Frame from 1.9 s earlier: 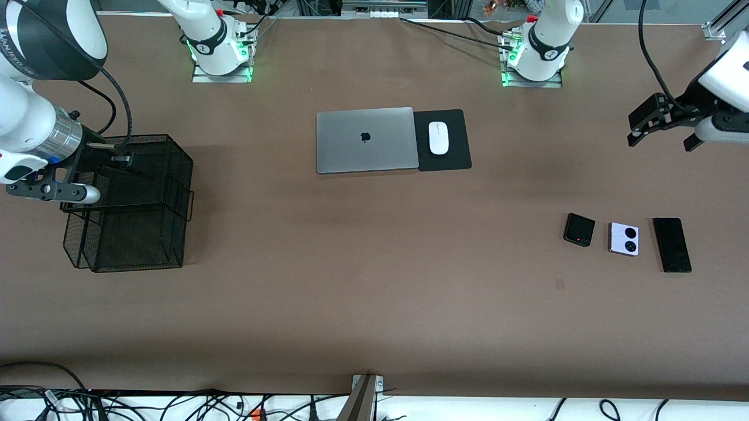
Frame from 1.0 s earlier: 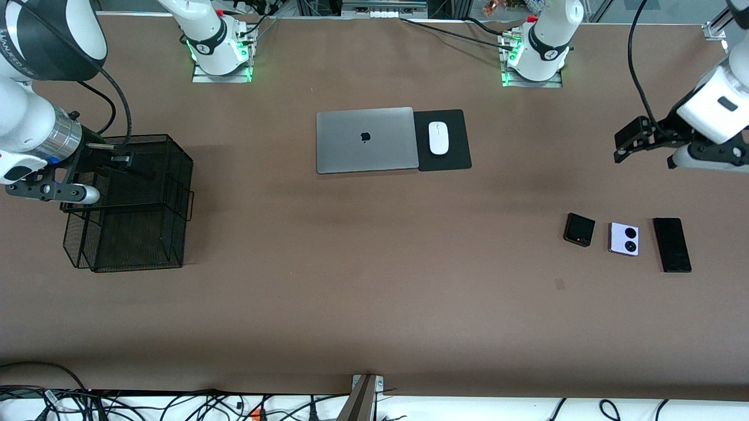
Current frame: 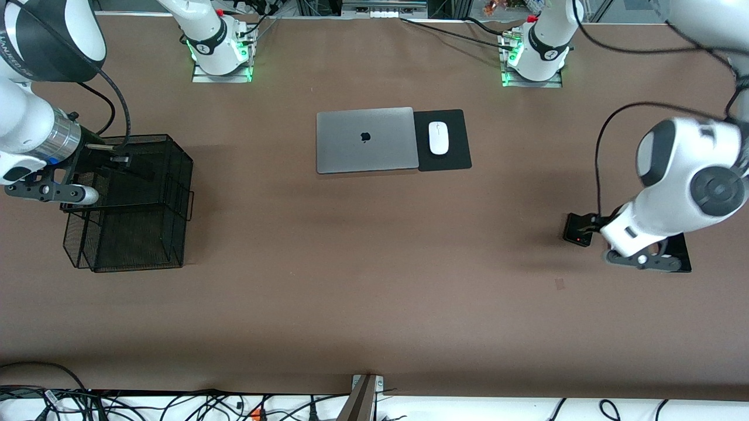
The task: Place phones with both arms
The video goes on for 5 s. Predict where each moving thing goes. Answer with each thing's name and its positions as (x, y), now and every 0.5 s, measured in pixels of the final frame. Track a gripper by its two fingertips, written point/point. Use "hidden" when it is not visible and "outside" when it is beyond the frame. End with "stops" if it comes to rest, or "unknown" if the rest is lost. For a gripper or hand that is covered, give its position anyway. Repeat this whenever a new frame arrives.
robot's left gripper: (583, 230)/(623, 235) (571, 242)/(605, 248) (562, 234)/(594, 240) (566, 225)/(597, 232) (563, 222)/(594, 232) (561, 223)/(591, 233) (560, 224)/(589, 233) (567, 229)/(592, 237) (574, 231)/(600, 239) (557, 236)/(584, 243) (497, 241)/(524, 243)

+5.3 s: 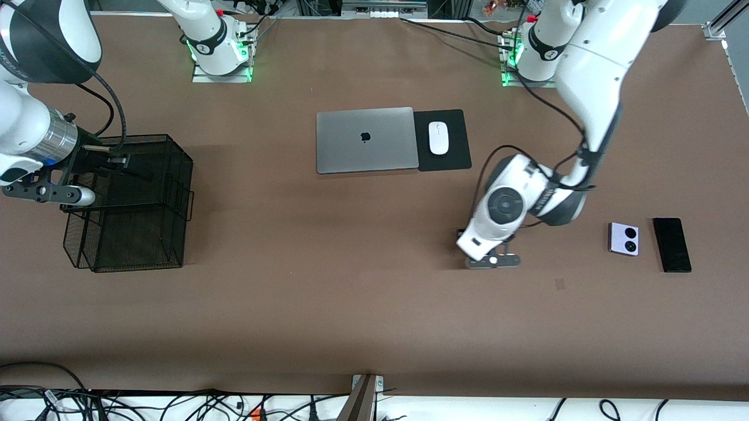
robot's left gripper: (468, 241)/(494, 240) (409, 234)/(433, 227) (359, 233)/(383, 223) (342, 226)/(365, 218) (331, 229)/(358, 219) (343, 234)/(371, 223) (387, 230)/(419, 229) (464, 238)/(498, 245) (558, 236)/(594, 248) (607, 245)/(644, 259) (621, 245)/(656, 254)
robot's right gripper: (108, 174)/(149, 179) (108, 174)/(148, 179) (108, 174)/(149, 179) (108, 174)/(149, 179) (109, 174)/(149, 179) (109, 174)/(149, 179) (120, 174)/(160, 177) (198, 183)/(238, 183) (302, 204)/(336, 200) (329, 214)/(361, 207) (324, 223)/(354, 214)

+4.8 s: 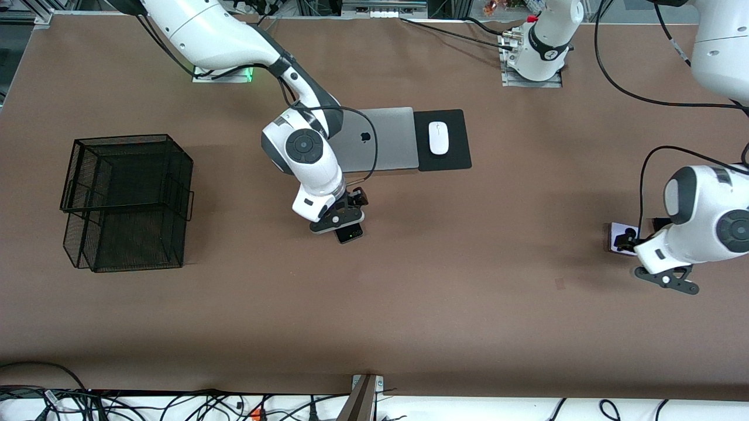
small black folded phone: (346, 226) (346, 226) (346, 226) (346, 226) (346, 226) (346, 226) (345, 226) (338, 230) (269, 221) (168, 211) (93, 193)
lavender folded phone: (624, 239) (624, 239) (624, 239) (624, 239) (624, 239) (624, 239) (624, 239) (626, 239) (624, 241) (628, 249) (590, 257)
robot's left gripper: (620, 248)/(656, 259) (608, 243)/(641, 251) (611, 241)/(644, 247) (620, 239)/(652, 245) (613, 238)/(645, 244) (608, 239)/(638, 245) (611, 238)/(642, 244) (611, 238)/(640, 243) (610, 240)/(636, 245) (617, 246)/(645, 252) (578, 257)/(607, 261)
robot's right gripper: (326, 220)/(357, 211) (329, 227)/(359, 217) (330, 229)/(359, 219) (328, 232)/(357, 222) (330, 233)/(359, 223) (330, 235)/(358, 224) (332, 235)/(358, 225) (329, 239)/(353, 231) (251, 235)/(281, 233) (140, 214)/(175, 217) (73, 198)/(109, 201)

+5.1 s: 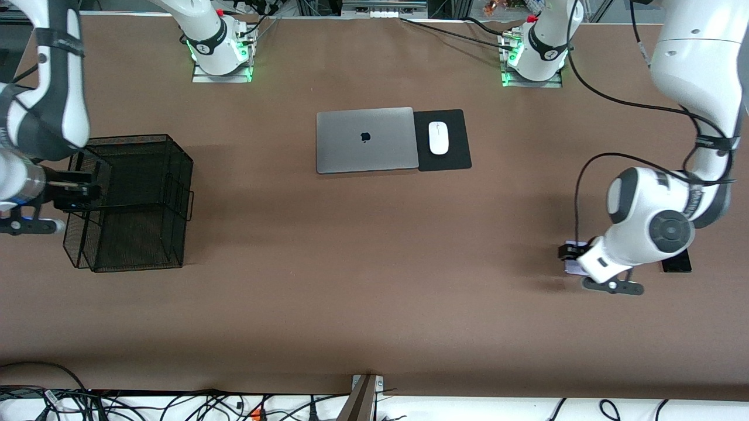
small black folded phone: (77, 188) (73, 180) (84, 171) (85, 180) (85, 190) (87, 195) (92, 193) (96, 191) (96, 191) hidden hidden
lavender folded phone: (578, 258) (505, 250) hidden hidden hidden hidden hidden hidden (359, 223) stops
robot's left gripper: (564, 257)/(594, 261) (492, 252)/(521, 251) (444, 238)/(472, 234) (402, 233)/(429, 228) (366, 226)/(393, 222) (350, 226)/(376, 223) (347, 226)/(373, 224) (346, 226)/(372, 223) (341, 224)/(371, 220) (354, 231)/(385, 225) (396, 239)/(430, 239)
robot's right gripper: (57, 193)/(94, 195) (55, 183)/(88, 184) (68, 172)/(99, 173) (67, 182)/(96, 185) (76, 189)/(103, 193) (76, 195)/(103, 198) (76, 196)/(104, 200) (73, 194)/(106, 197) (77, 199)/(113, 200) (128, 208)/(164, 207) (200, 213)/(236, 213)

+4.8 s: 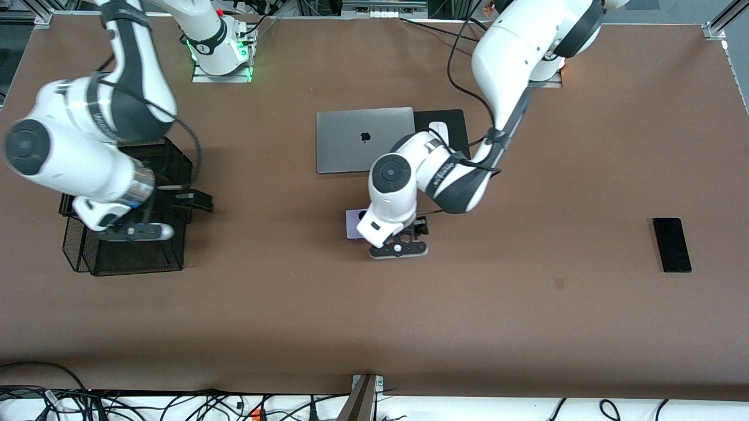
robot's left gripper: (380, 238)/(413, 235) (427, 240)/(462, 243) (480, 244)/(515, 251) (537, 242)/(574, 255) (577, 243)/(614, 260) (634, 244)/(671, 261) (671, 243)/(710, 255) (675, 247)/(712, 254) (663, 250)/(696, 251) (665, 250)/(697, 249) (656, 249)/(686, 248)
robot's right gripper: (173, 210)/(209, 209) (246, 230)/(283, 227) (315, 236)/(349, 234) (341, 237)/(373, 238) (341, 231)/(371, 234) (342, 226)/(372, 230) stops

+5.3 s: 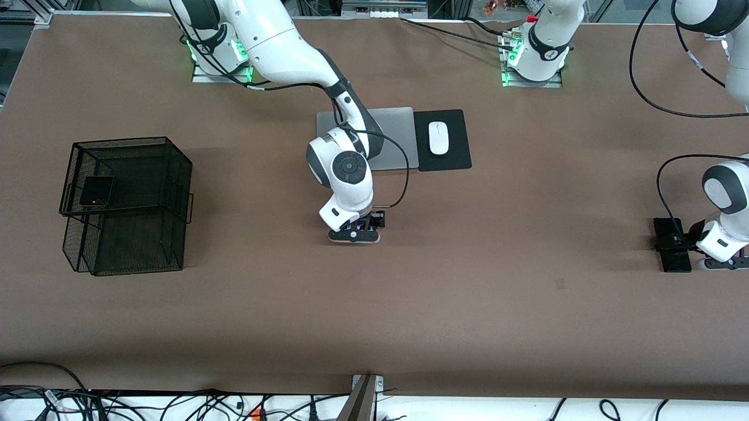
lavender folded phone: (359, 223) (345, 225) (250, 217) (153, 193) (116, 184) (85, 210) (93, 228) (97, 229) (100, 230) (105, 231) (110, 232)
long black smartphone: (672, 244) (672, 244) (673, 245) (664, 250) (672, 252) (663, 257) (637, 264) (595, 262) (554, 260) (509, 254) (458, 242)
robot's left gripper: (658, 248)/(689, 247) (658, 249)/(687, 247) (660, 249)/(685, 248) (649, 254)/(674, 253) (660, 256)/(686, 255) (648, 261)/(674, 259) (625, 269)/(652, 267) (603, 273)/(630, 271) (556, 269)/(583, 263) (499, 261)/(524, 251) (447, 245)/(471, 234)
robot's right gripper: (345, 228)/(373, 229) (334, 230)/(361, 232) (234, 217)/(268, 223) (132, 196)/(170, 199) (101, 187)/(136, 188) (64, 215)/(101, 216) (78, 232)/(110, 234) (85, 238)/(115, 239) stops

